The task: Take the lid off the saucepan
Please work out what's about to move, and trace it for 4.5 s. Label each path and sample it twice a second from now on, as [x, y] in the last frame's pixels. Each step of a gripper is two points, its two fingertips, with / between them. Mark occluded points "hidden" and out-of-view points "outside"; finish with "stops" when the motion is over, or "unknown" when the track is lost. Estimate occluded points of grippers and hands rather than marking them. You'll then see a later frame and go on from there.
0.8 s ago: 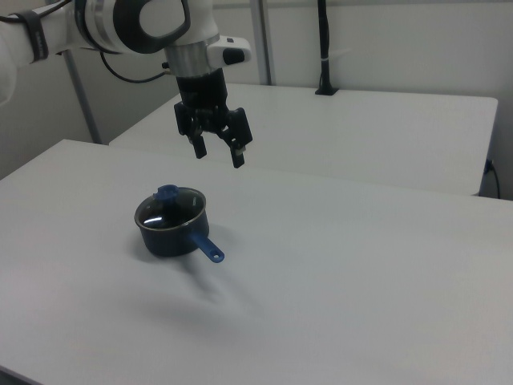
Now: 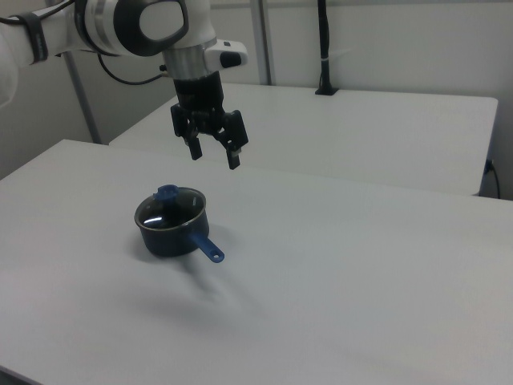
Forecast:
glass lid with blue knob: [170, 207] [170, 207] [170, 207] [170, 207] [191, 214] [232, 227] [272, 240] [296, 276] [299, 281] [299, 281]
black robot gripper: [196, 158]/[234, 168] [177, 171]/[213, 178] [157, 183]/[192, 187] [153, 193]/[180, 194] [178, 203]/[199, 203] [218, 214]/[240, 216] [258, 225]/[281, 229] [281, 261]/[306, 267] [253, 227]/[282, 234] [218, 183]/[253, 193]

